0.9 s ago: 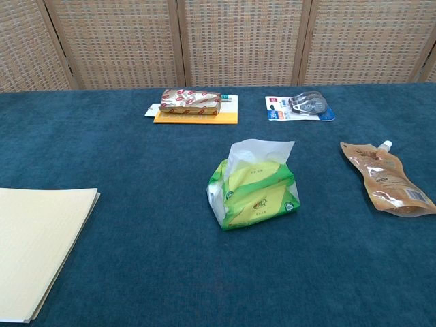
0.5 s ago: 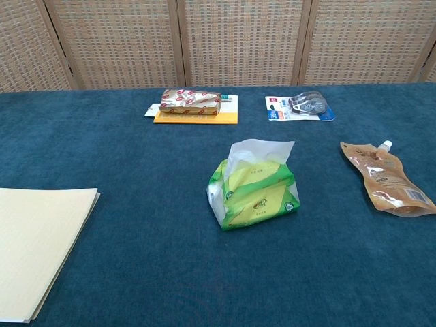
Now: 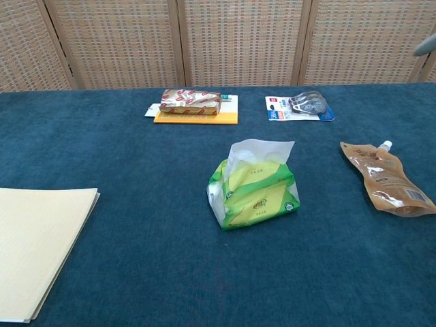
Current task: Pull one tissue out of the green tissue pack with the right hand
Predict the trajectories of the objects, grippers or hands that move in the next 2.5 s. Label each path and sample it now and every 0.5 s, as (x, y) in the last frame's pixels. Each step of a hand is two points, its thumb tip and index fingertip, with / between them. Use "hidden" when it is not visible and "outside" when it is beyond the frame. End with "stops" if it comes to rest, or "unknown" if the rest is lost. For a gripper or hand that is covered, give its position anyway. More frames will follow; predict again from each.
white tissue: (258, 157) (258, 157) (257, 157) (256, 154) (253, 95) (288, 71)
right robot hand: (414, 54)/(419, 0) (315, 143)/(287, 107) (284, 148)/(274, 129) (264, 146)/(265, 140) (270, 34)/(272, 37) (308, 8)/(310, 13)

